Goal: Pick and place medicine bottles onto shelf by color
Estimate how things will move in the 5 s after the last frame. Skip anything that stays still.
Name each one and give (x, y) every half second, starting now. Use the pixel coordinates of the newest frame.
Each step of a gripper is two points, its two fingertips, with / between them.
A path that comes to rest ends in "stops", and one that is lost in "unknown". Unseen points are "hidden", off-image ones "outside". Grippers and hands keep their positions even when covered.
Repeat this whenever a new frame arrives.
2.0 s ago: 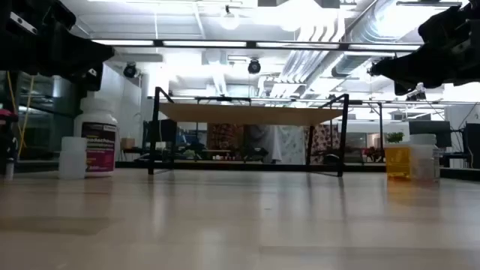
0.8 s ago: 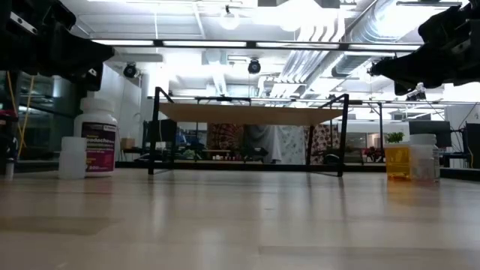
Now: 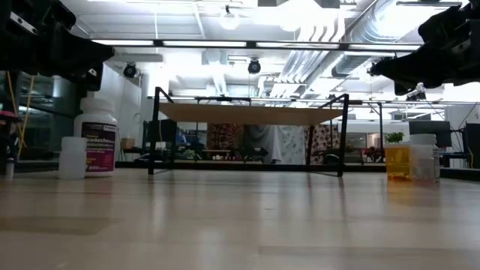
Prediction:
robot's left gripper: (113, 52)/(113, 52) (113, 52)/(113, 52) (113, 52)/(113, 52) (113, 52)/(113, 52) (113, 52)/(113, 52) (113, 52)/(113, 52) (113, 52)/(113, 52) (114, 46)/(114, 46) (125, 22)/(119, 12) (143, 38)/(132, 12) (111, 87)/(120, 80)

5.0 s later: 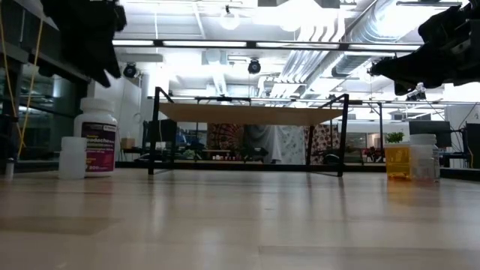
large white bottle with magenta label: (97, 138) (97, 138) (97, 138) (96, 138) (95, 137) (121, 93) (157, 52) (173, 65) (189, 78) (187, 85) (187, 87)
robot's left gripper: (111, 87)/(120, 80) (104, 106)/(117, 100) (95, 115)/(106, 111) (98, 117)/(107, 114) (98, 116)/(104, 114) (122, 75)/(128, 66) (156, 40)/(159, 21) (204, 35)/(212, 30) (190, 65)/(199, 63) (183, 72)/(194, 69) (181, 76)/(193, 73)

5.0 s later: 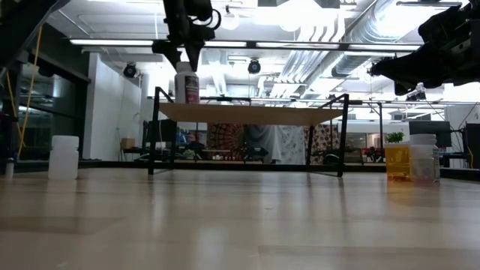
robot's left gripper: (181, 76)/(193, 73) (185, 81)/(197, 79) (186, 81)/(198, 78) (186, 82)/(198, 79) (187, 82)/(199, 78) (186, 82)/(202, 77) (195, 36)/(210, 26) outside outside outside outside
robot's right gripper: (374, 71)/(374, 71) (374, 71)/(374, 71) (374, 71)/(374, 71) (374, 71)/(374, 71) (374, 71)/(374, 71) (374, 71)/(374, 71) (374, 71)/(374, 71) (374, 71)/(374, 71) (374, 71)/(374, 71) (374, 71)/(374, 71) (373, 57)/(373, 57)

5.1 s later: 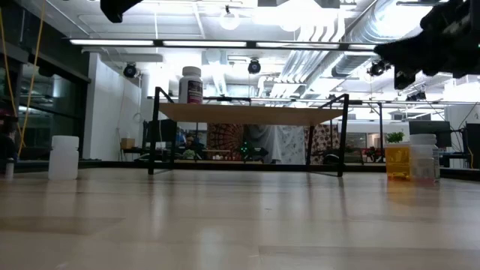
clear labeled bottle with white cap: (424, 157) (424, 157) (424, 157) (424, 157) (423, 157) (422, 157) (421, 157) (421, 157) (425, 157) (418, 131) (367, 74)
robot's right gripper: (374, 48)/(374, 48) (367, 45)/(367, 45) (378, 73)/(385, 85) (415, 111)/(434, 111) (409, 116)/(431, 117) (411, 134)/(433, 135) (410, 135)/(433, 135) (410, 140)/(433, 139) (414, 140)/(429, 139) (412, 119)/(425, 118) (363, 41)/(373, 46)

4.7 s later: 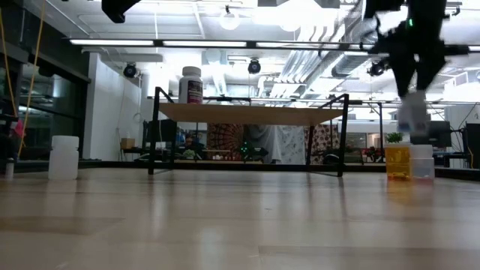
clear labeled bottle with white cap: (413, 113) (337, 47) (252, 55) (227, 73) (206, 87) (204, 88) (200, 92) (211, 100) (216, 101) stops
robot's left gripper: outside outside outside outside outside outside outside outside outside outside (154, 1)/outside
robot's right gripper: (400, 89)/(413, 89) (329, 32)/(337, 37) (248, 39)/(254, 44) (216, 60)/(222, 66) (210, 69)/(216, 75) (207, 68)/(215, 75) (201, 65)/(211, 74) (207, 67)/(217, 73) (243, 85)/(245, 86) (236, 96)/(232, 93) (234, 108)/(232, 105)

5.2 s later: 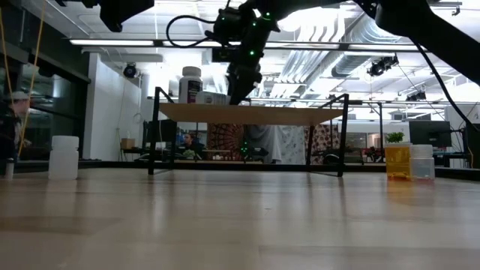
clear labeled bottle with white cap: (215, 101) (215, 101) (233, 92) (247, 78) (255, 67) (240, 66) (231, 66) (227, 65) (225, 66) (218, 74) (209, 86)
robot's left gripper: (154, 2)/outside (154, 2)/outside (154, 1)/outside (154, 3)/outside (186, 27)/(174, 27) (219, 44)/(210, 52) (225, 54)/(217, 65) (226, 52)/(215, 61) (222, 58)/(216, 65) (220, 63)/(215, 69) (206, 71)/(202, 76)
robot's right gripper: (231, 108)/(228, 105) (231, 108)/(227, 105) (252, 92)/(249, 92) (277, 66)/(270, 76) (264, 63)/(259, 74) (253, 82)/(250, 92) (251, 83)/(247, 93) (246, 78)/(243, 89) (246, 77)/(242, 88) (244, 81)/(241, 92) (272, 98)/(265, 106)

